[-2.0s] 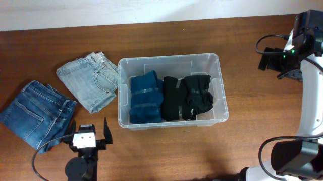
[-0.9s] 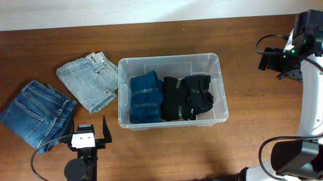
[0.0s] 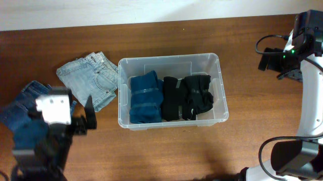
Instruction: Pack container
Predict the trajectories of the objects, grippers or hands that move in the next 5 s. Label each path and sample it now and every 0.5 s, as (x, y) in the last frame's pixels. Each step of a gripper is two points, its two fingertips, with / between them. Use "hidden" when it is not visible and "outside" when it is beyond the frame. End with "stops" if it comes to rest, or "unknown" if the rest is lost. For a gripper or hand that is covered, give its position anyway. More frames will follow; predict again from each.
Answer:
light blue folded jeans: (91, 81) (91, 81) (91, 81) (91, 81) (91, 81) (91, 81) (92, 81) (92, 79) (92, 73) (94, 60) (96, 46)
left gripper: (50, 96)/(90, 95) (64, 72)/(90, 75) (71, 65)/(86, 68) (73, 68)/(84, 69) (77, 72)/(88, 75) (79, 75)/(89, 80) (79, 75)/(87, 83) (78, 74)/(84, 81) (75, 67)/(81, 74) (77, 56)/(84, 60) (80, 45)/(87, 47)

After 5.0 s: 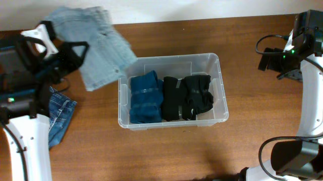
light blue folded jeans: (96, 46) (140, 55) (181, 64) (195, 74) (198, 81) (194, 86) (190, 92) (188, 92) stops
left gripper: (80, 45)/(87, 47) (126, 50)/(133, 54) (170, 57)/(177, 61) (184, 64)/(191, 69) (189, 70)/(195, 77) (188, 72)/(192, 83) (187, 74)/(189, 88) (186, 74)/(186, 89) (187, 74)/(185, 90) (194, 78)/(190, 92) (188, 71)/(185, 85)

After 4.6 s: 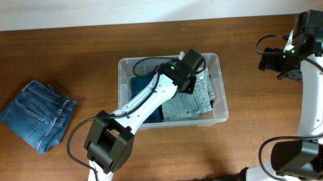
left gripper: (195, 79)/(191, 93) (186, 69)/(183, 83) (178, 59)/(175, 73) (125, 59)/(126, 72) (42, 65)/(50, 76) (21, 111)/(29, 121) (18, 118)/(27, 126) (21, 115)/(29, 121) (22, 110)/(31, 117) (22, 111)/(31, 118) (23, 115)/(32, 121)

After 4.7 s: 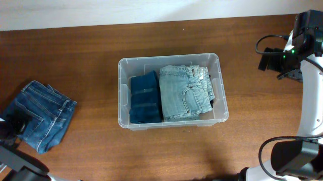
dark blue folded jeans: (38, 115) (38, 115) (38, 115) (38, 115) (39, 115) (40, 111) (47, 92) (80, 54) (137, 51) (163, 63) (159, 74)
left gripper: (21, 113)/(30, 120) (24, 116)/(33, 122) (28, 118)/(36, 124) (30, 120)/(39, 126) (31, 122)/(39, 126) (27, 114)/(34, 119) (33, 91)/(40, 95) (68, 55)/(75, 59) (124, 48)/(130, 53) (149, 58)/(154, 64) (146, 67)/(150, 75)

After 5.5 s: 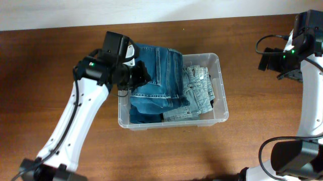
dark blue folded jeans: (157, 79) (159, 82) (156, 90) (151, 93) stops
left gripper: (146, 71)/(150, 79) (150, 73)/(154, 79) (146, 79)/(150, 86) (144, 73)/(146, 89) (149, 79)/(149, 96) (156, 87)/(153, 104) (161, 91)/(157, 105) (166, 80)/(163, 97) (173, 77)/(170, 94) (181, 78)/(176, 94) (178, 77)/(173, 92)

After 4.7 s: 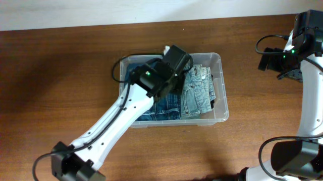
left gripper: (184, 78)/(179, 94) (173, 76)/(169, 90) (163, 74)/(160, 87) (156, 75)/(153, 88) (153, 83)/(151, 95) (122, 73)/(124, 86) (84, 58)/(91, 73) (61, 50)/(71, 65) stops

